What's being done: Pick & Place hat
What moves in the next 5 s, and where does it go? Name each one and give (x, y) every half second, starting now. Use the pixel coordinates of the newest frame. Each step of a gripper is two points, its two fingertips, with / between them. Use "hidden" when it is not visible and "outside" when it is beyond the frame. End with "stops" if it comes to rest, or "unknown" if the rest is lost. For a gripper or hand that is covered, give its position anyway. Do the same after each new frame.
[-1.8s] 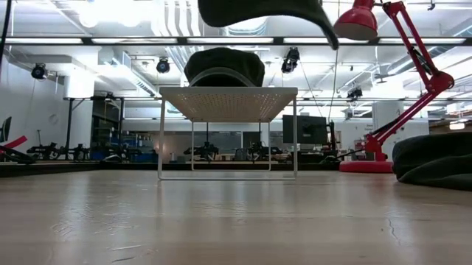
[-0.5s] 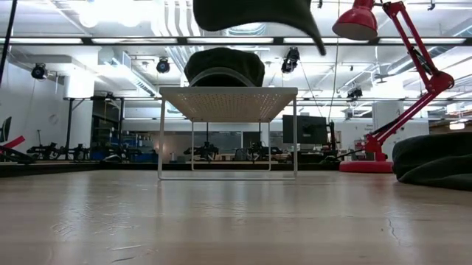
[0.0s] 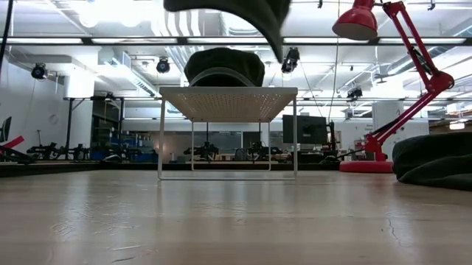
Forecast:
dark green cap: (236, 4) (228, 3) (227, 15) (223, 39) (225, 49) (226, 57) stops
left gripper: outside outside (214, 2)/(217, 1) (211, 15)/(214, 13) (208, 29)/(211, 27) (199, 41)/(205, 37) (188, 19)/(193, 17) (187, 1)/(193, 0) (198, 1)/(203, 0) outside outside
right gripper: outside outside outside outside outside outside outside (331, 8)/(329, 3) outside outside (348, 46)/(345, 42)

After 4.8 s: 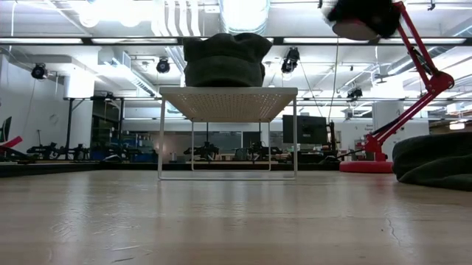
dark green cap: (447, 162) (447, 162) (447, 162) (445, 163) (423, 166) (421, 165) (418, 165) (409, 168) (383, 145) (336, 80) (290, 28)
right gripper: (330, 21)/(327, 16) (375, 85)/(372, 81) (423, 152)/(417, 147) (444, 163)/(435, 158) (411, 156)/(405, 152) (387, 132)/(382, 128) (367, 120)/(364, 116) (364, 159)/(367, 153) (343, 115)/(344, 110) (322, 38)/(320, 35) outside

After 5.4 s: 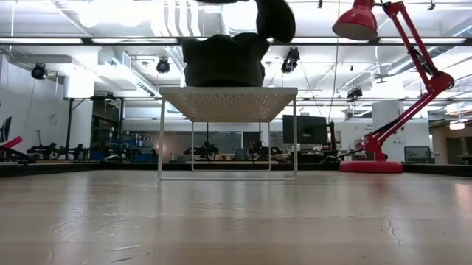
dark green cap: (254, 3) (229, 24) (220, 18) (220, 19) (221, 31) (222, 36) (222, 35) (223, 33) (229, 33) (231, 31) (232, 28)
left gripper: outside outside outside outside (169, 11)/(176, 4) (175, 19)/(180, 11) (180, 22)/(184, 16) (181, 22)/(184, 15) (180, 13)/(183, 8) (180, 7)/(184, 4) (181, 5)/(185, 2)

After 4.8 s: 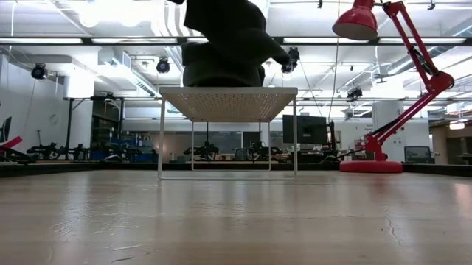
dark green cap: (232, 29) (232, 26) (227, 26) (222, 26) (221, 31) (222, 37) (222, 41) (220, 39) (219, 39) (219, 43) (219, 47)
left gripper: (181, 4)/(184, 1) (182, 6)/(186, 3) (184, 4)/(187, 2) (185, 3)/(189, 0) (185, 5)/(188, 3) (185, 9)/(188, 6) (184, 12)/(187, 9) (181, 16)/(184, 12) stops

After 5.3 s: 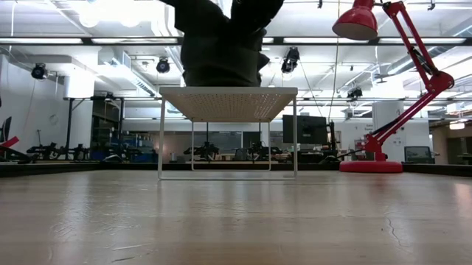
left gripper: (181, 9)/(184, 5) (179, 19)/(182, 15) (173, 20)/(175, 16) (166, 20)/(169, 17) (142, 32)/(150, 31) (136, 69)/(145, 67) (123, 109)/(131, 106) (101, 145)/(111, 142) (86, 165)/(98, 162) (77, 177)/(89, 174) (77, 177)/(89, 175)
right gripper: (225, 37)/(222, 32) (223, 38)/(221, 34) (230, 26)/(228, 22) (236, 13)/(234, 9) outside (314, 47)/(312, 43) (324, 86)/(322, 82) (336, 131)/(333, 128) (339, 156)/(336, 153) (339, 177)/(336, 173) (340, 180)/(336, 177)

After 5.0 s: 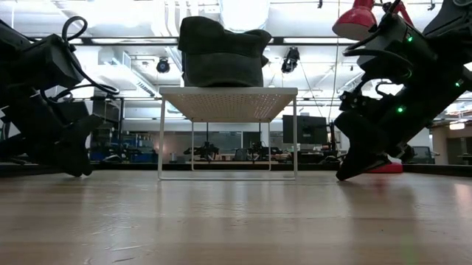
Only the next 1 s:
left gripper: (77, 177)/(89, 175) (80, 177)/(91, 175) (89, 177)/(100, 175)

